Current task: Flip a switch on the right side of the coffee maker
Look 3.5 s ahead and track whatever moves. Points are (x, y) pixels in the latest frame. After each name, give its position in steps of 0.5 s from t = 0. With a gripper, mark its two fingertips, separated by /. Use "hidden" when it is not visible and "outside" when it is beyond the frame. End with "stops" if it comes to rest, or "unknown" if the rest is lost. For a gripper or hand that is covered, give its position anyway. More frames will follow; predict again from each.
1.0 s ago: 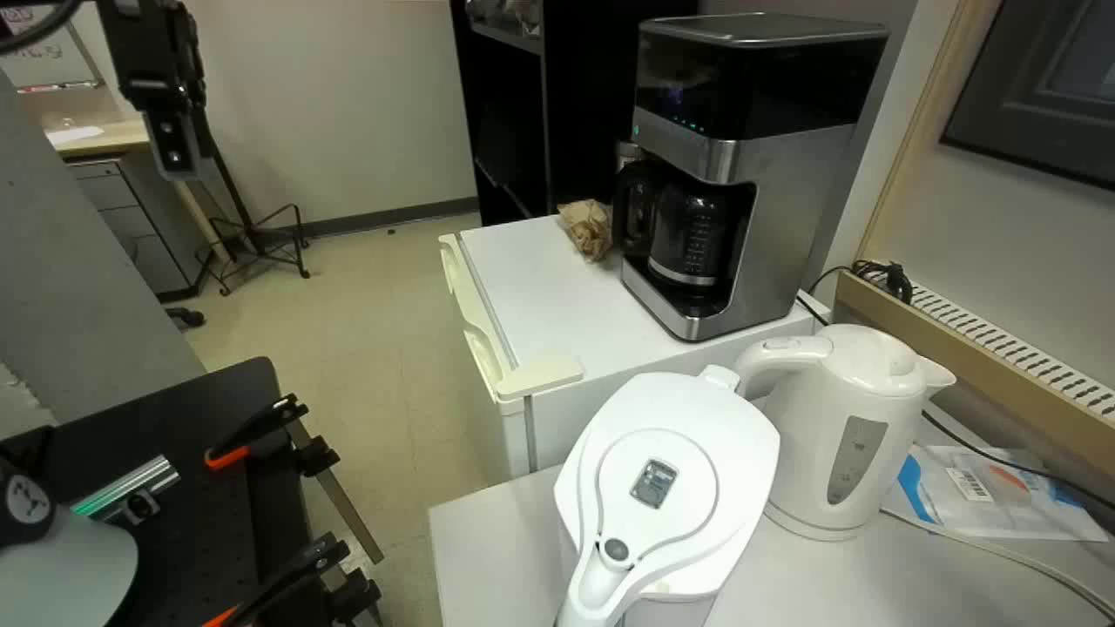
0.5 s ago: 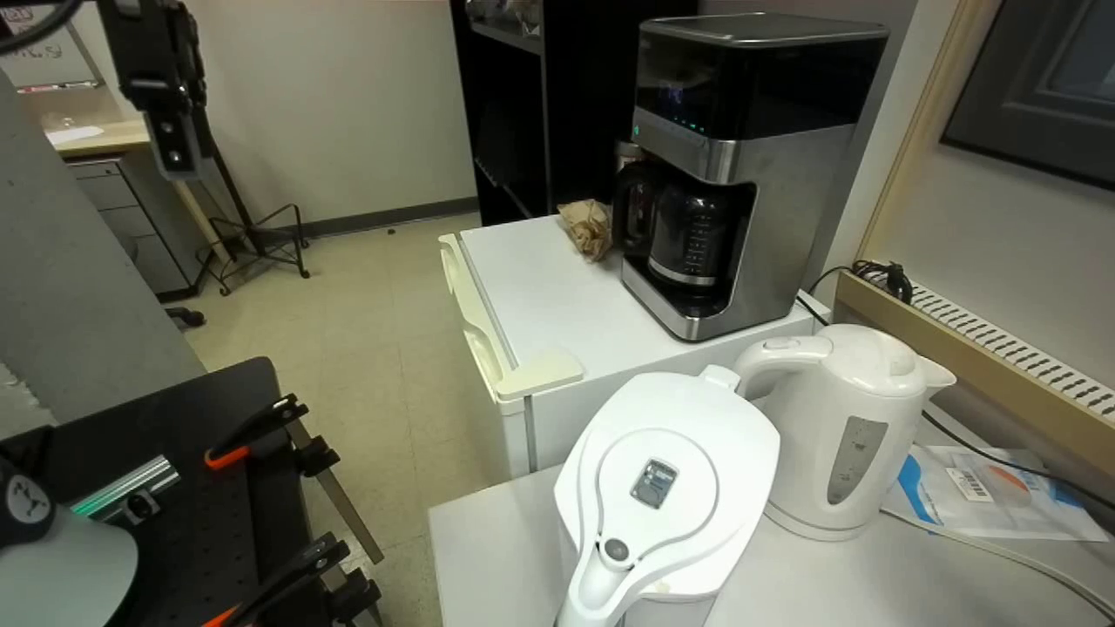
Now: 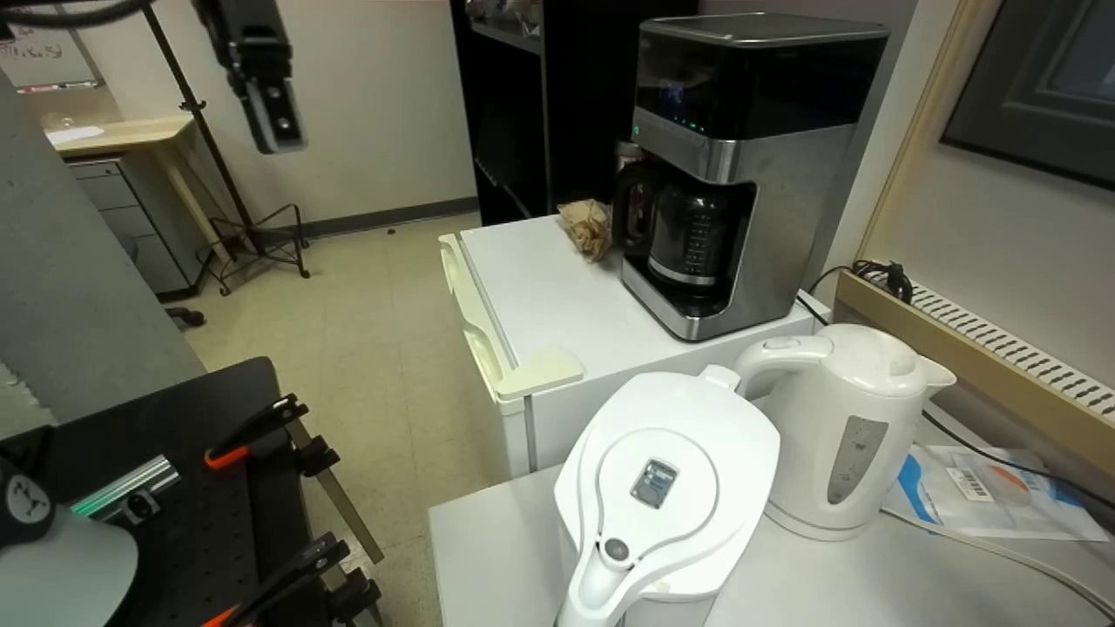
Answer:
black robot gripper: (270, 150)/(293, 146) (435, 156)/(485, 142) (528, 164)/(573, 153) (590, 150)/(630, 141) (640, 144)/(670, 138) (672, 153)/(685, 149) (660, 157)/(669, 152) (624, 132)/(633, 127)

